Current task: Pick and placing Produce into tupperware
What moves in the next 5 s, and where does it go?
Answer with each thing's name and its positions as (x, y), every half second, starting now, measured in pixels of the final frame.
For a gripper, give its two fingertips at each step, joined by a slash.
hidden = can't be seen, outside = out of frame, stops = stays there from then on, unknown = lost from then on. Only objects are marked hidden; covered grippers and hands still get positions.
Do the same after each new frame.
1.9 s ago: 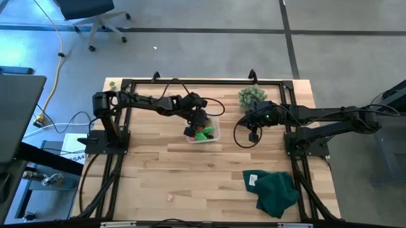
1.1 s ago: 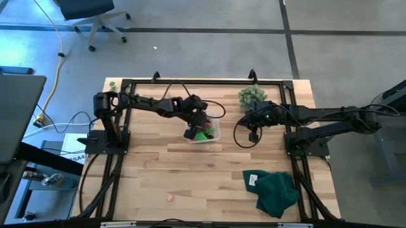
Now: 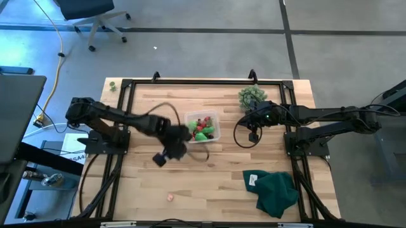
robot's left gripper: (182, 156)/(180, 159) (168, 169)/(167, 170) (160, 170)/(159, 171) (161, 181)/(161, 182) (164, 185)/(163, 186) (167, 187)/(163, 191) (170, 190)/(164, 195) (170, 197)/(165, 202) (173, 196)/(167, 201) (173, 195)/(168, 200) (175, 194)/(170, 198)

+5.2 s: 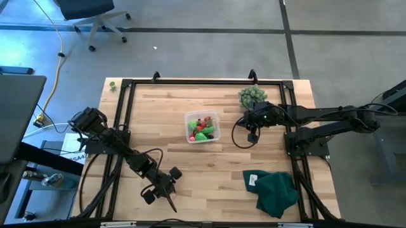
small pink toy fruit: (170, 198) (171, 197) (172, 197) (173, 196) (176, 193) (179, 189) hidden hidden hidden hidden hidden
robot's left gripper: (175, 194)/(170, 198) (176, 195)/(171, 200) (177, 196)/(171, 201) (178, 194)/(173, 199) (178, 194)/(174, 198) (182, 188)/(179, 192) (198, 162)/(196, 166) (214, 133)/(212, 138) (208, 116)/(207, 121) (207, 119)/(205, 123) (206, 118)/(204, 124)

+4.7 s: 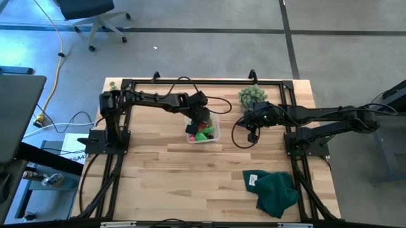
robot's left gripper: (206, 119)/(205, 123) (207, 117)/(204, 125) (205, 117)/(202, 125) (188, 129)/(186, 132) (169, 130)/(169, 131) (140, 118)/(140, 120) (141, 119)/(141, 119) (152, 126)/(152, 126) (156, 129)/(156, 129) (159, 132)/(159, 132) (159, 131)/(159, 132)
robot's right gripper: (237, 124)/(237, 124) (237, 124)/(237, 124) (237, 124)/(237, 124) (237, 124)/(237, 124) (237, 124)/(237, 124) (237, 124)/(237, 124) (237, 124)/(237, 124) (237, 124)/(237, 124) (237, 124)/(237, 124) (237, 124)/(237, 124) (228, 110)/(228, 110)

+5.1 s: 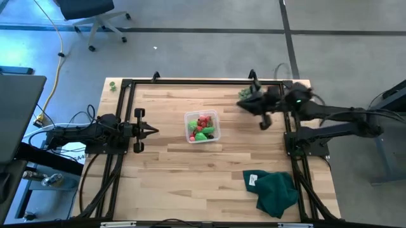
robot's right gripper: (235, 105)/(235, 105) (270, 103)/(270, 103) (283, 108)/(283, 108) (272, 115)/(272, 115) (260, 121)/(260, 120) (253, 126)/(253, 126) stops

